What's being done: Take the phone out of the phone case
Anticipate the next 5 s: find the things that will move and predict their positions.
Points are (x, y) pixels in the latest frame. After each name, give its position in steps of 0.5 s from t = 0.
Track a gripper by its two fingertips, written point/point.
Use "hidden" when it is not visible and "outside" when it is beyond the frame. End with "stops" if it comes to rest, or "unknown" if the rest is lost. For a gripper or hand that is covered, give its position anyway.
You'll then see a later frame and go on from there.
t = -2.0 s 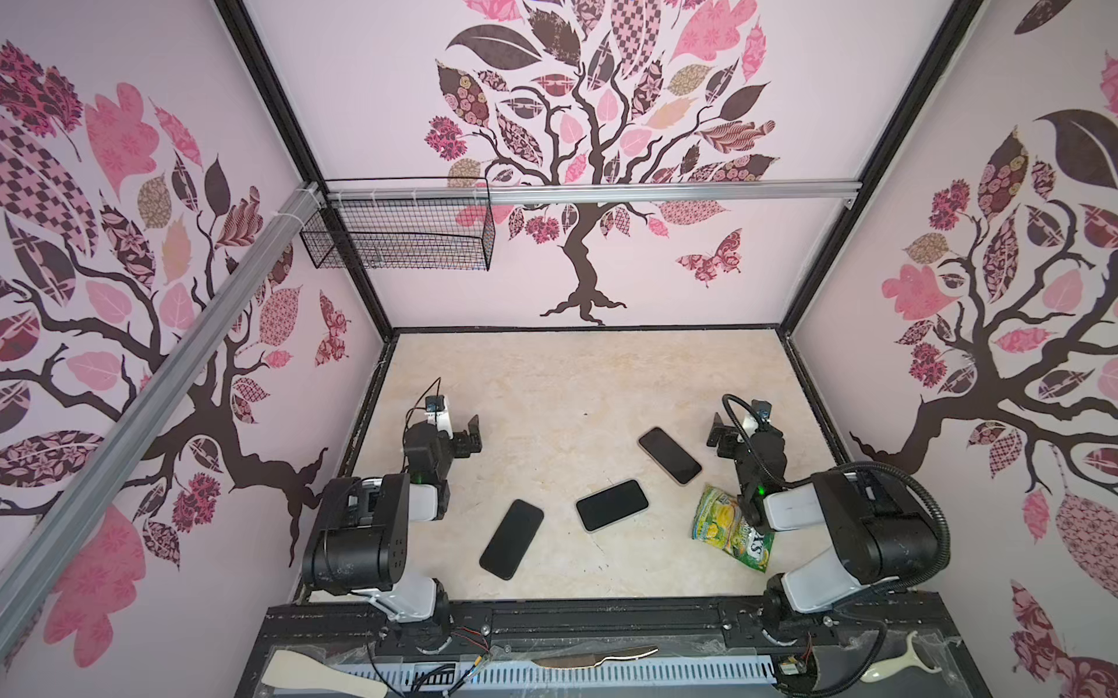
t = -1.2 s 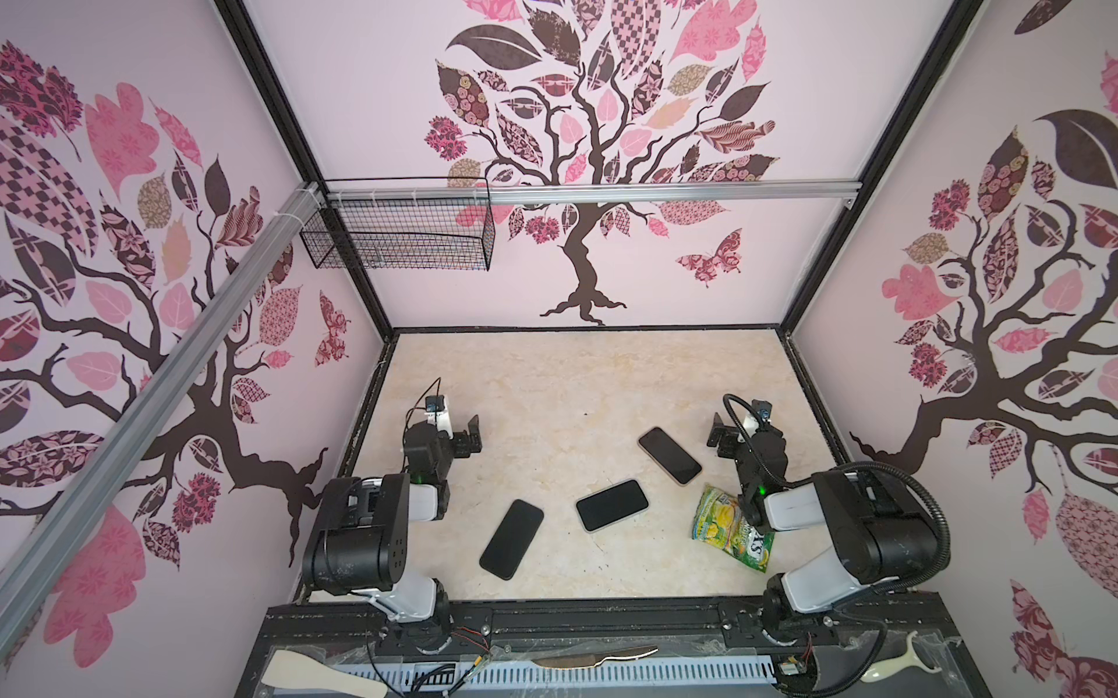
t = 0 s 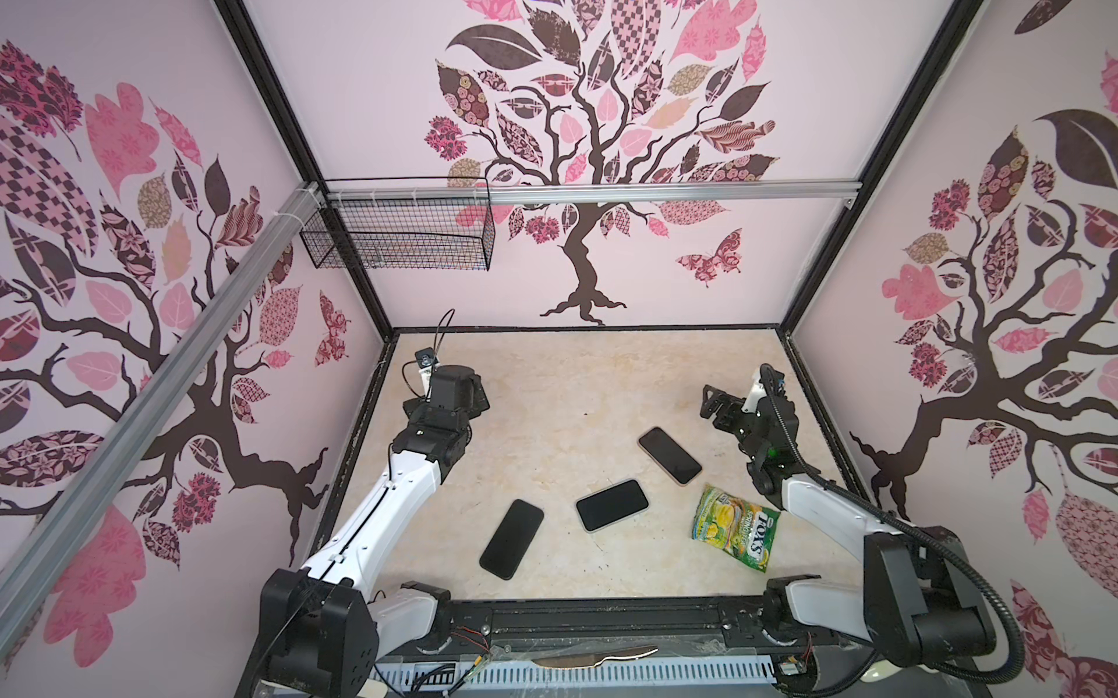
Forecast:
black phone in dark case: (512, 539) (512, 539) (512, 539) (512, 539) (514, 539) (516, 539) (520, 538) (523, 535) (542, 519) (559, 512) (568, 509)
robot's left gripper: (423, 400)/(468, 383) (464, 466)/(510, 454) (479, 522)/(524, 512) (483, 540)/(527, 531) (486, 547)/(530, 539) (491, 553)/(536, 551) (499, 555)/(536, 556) (501, 554)/(534, 555) (526, 531)/(558, 530) (542, 524)/(573, 528) (554, 520)/(584, 527)
robot's right gripper: (705, 388)/(740, 400) (626, 438)/(659, 443) (587, 474)/(617, 463) (597, 471)/(628, 451) (599, 473)/(630, 452) (602, 476)/(633, 456) (618, 463)/(654, 451) (626, 460)/(663, 454) (603, 477)/(629, 480) (582, 474)/(600, 479) (576, 479)/(589, 483)

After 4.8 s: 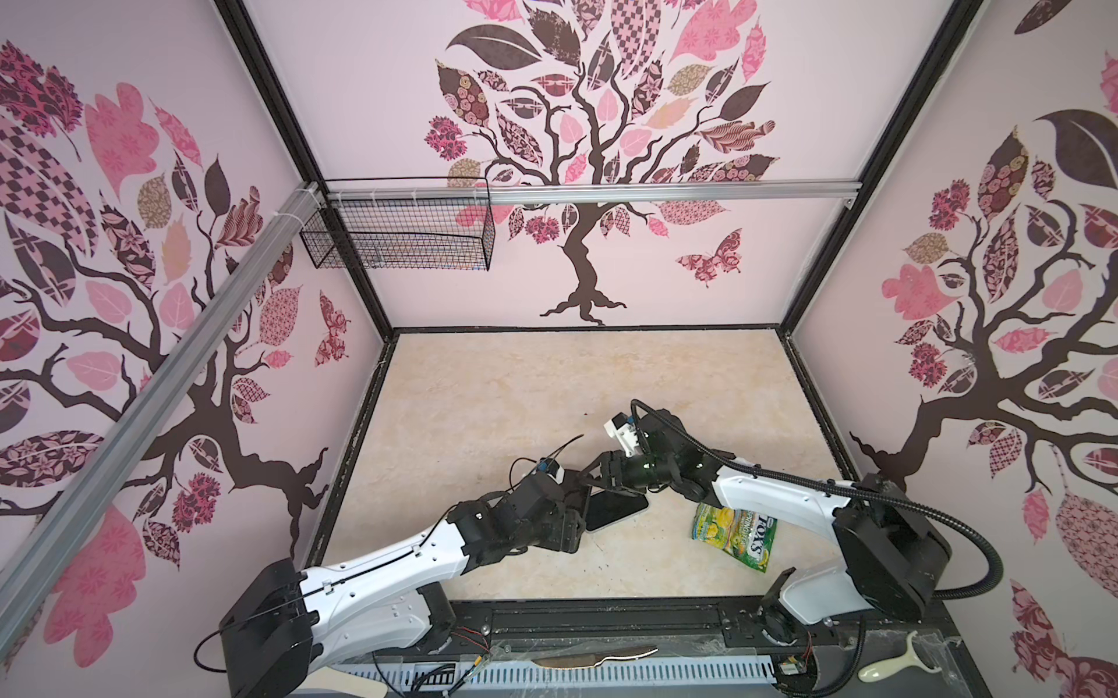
black phone in dark case: (568, 510) (569, 509) (575, 497) (608, 447) (624, 419) (618, 408) (623, 411) (622, 413) (620, 416) (618, 425) (604, 436)
robot's left gripper: (552, 521)/(582, 527) (555, 520)/(584, 527) (554, 513)/(584, 520) (545, 460)/(586, 465) (543, 427)/(575, 430) (572, 423)/(593, 433) (592, 422)/(600, 432) (603, 425)/(607, 431) (607, 428)/(608, 430) (602, 436)/(604, 438) (570, 439)/(572, 442)
robot's right gripper: (579, 477)/(594, 482) (577, 482)/(586, 485) (581, 475)/(584, 476) (622, 425)/(625, 425) (645, 401)/(647, 400) (649, 385)/(647, 384) (656, 386)/(653, 385) (653, 389)/(650, 387) (650, 390)/(647, 388) (653, 402)/(649, 390) (648, 404)/(651, 386)

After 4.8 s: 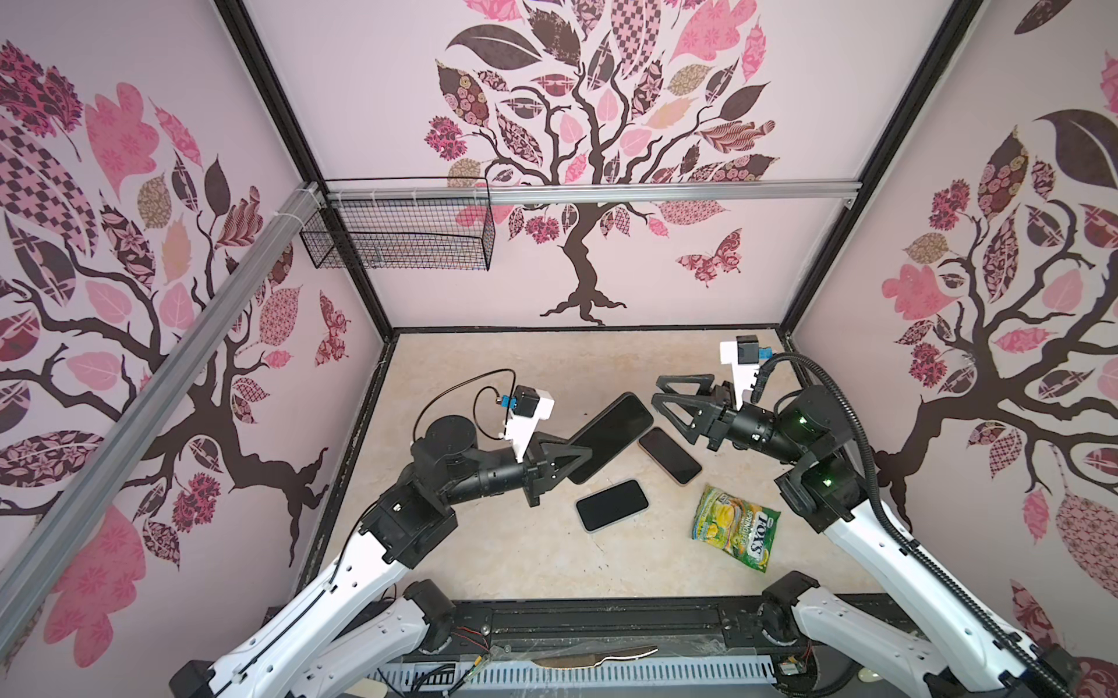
black phone in dark case: (606, 438) (601, 432) (596, 429) (593, 433) (591, 435) (592, 438) (593, 438) (590, 422) (583, 396) (580, 376) (590, 379)
robot's left gripper: (588, 448)/(590, 451) (574, 434)/(575, 438) (577, 435)/(577, 439) (574, 438)/(574, 442) (572, 440)/(572, 444) (574, 443)/(574, 447) (575, 445)/(576, 450) (568, 436)/(570, 440) (568, 409)/(570, 413) (568, 395)/(569, 397) (577, 399)/(577, 401)
robot's right gripper: (653, 397)/(658, 381) (643, 410)/(643, 388) (623, 412)/(621, 396) (614, 408)/(611, 398) (608, 409)/(606, 401) (607, 407)/(605, 402) (608, 408)/(607, 405) (626, 407)/(623, 390) (624, 412)/(624, 391) (594, 426)/(590, 408) (582, 422)/(578, 409)

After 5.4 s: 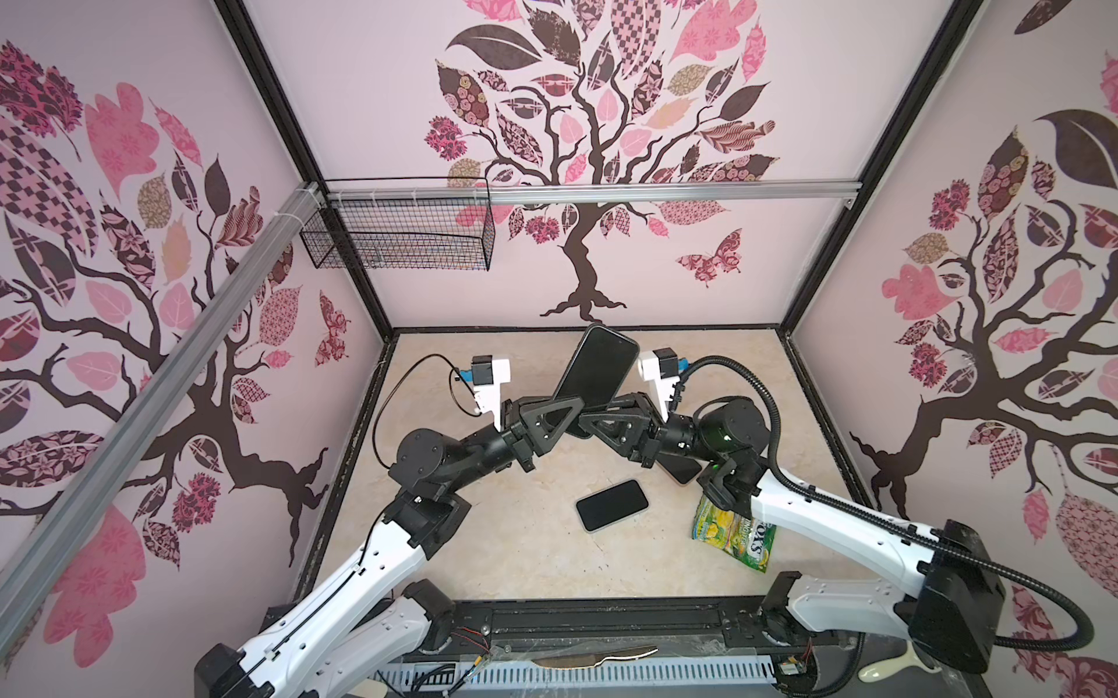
black phone in dark case: (594, 380) (595, 381) (601, 390) (602, 410) (599, 419) (599, 422) (601, 418) (602, 416) stops
robot's left gripper: (580, 399)/(581, 402) (581, 399)/(583, 403) (554, 384)/(582, 422) (564, 389)/(584, 433) (570, 398)/(582, 431) (571, 398)/(583, 430) (574, 395)/(587, 426) (577, 396)/(589, 427) (576, 390)/(589, 420) (571, 389)/(586, 417) (564, 389)/(580, 418)
robot's right gripper: (581, 418)/(579, 411) (580, 416)/(579, 412) (596, 421)/(598, 416) (602, 434)/(604, 428) (602, 440)/(604, 434) (601, 445)/(602, 439) (601, 445)/(602, 439) (600, 442)/(601, 436) (601, 439)/(603, 433) (597, 441)/(599, 435) (599, 432)/(601, 426)

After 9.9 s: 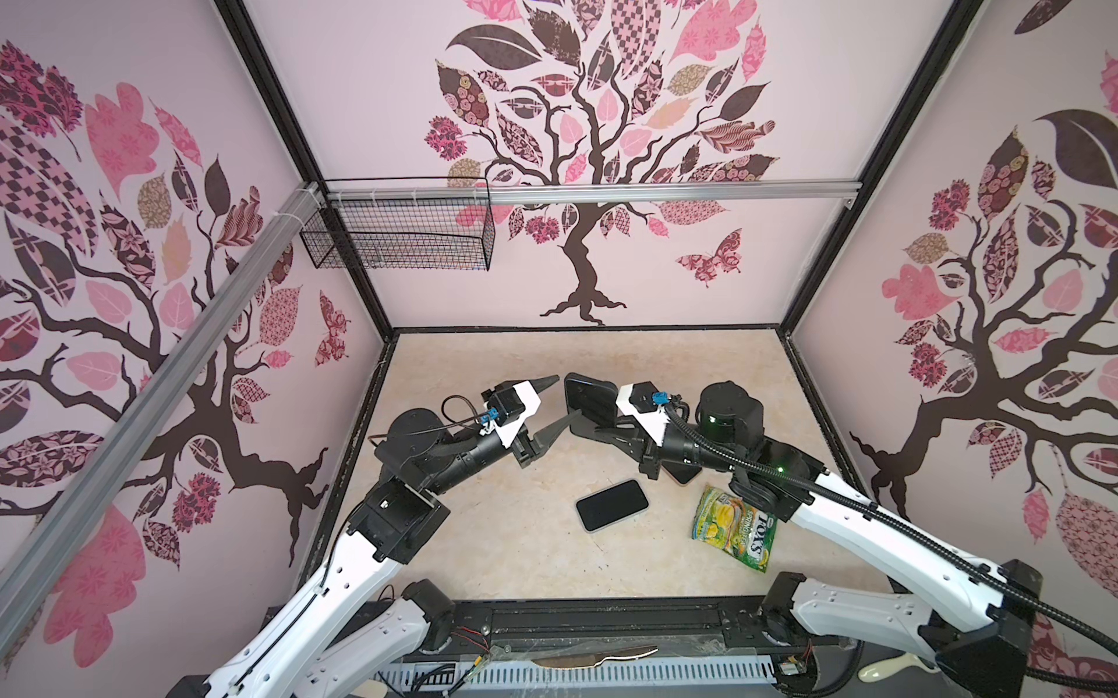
robot's left gripper: (559, 379)/(579, 411) (564, 384)/(580, 411) (567, 384)/(583, 411) (572, 385)/(590, 418) (550, 359)/(582, 407) (567, 388)/(584, 425) (574, 397)/(586, 430) (579, 399)/(590, 430) (581, 400)/(592, 431) (582, 394)/(593, 425) (581, 385)/(592, 411)
robot's right gripper: (596, 432)/(597, 426) (595, 434)/(597, 428) (594, 439)/(596, 433) (593, 440)/(594, 434) (611, 419)/(614, 413) (611, 417)/(614, 411) (608, 420)/(611, 414) (606, 424)/(609, 418) (605, 427)/(607, 421) (602, 427)/(604, 421) (595, 424)/(597, 418)

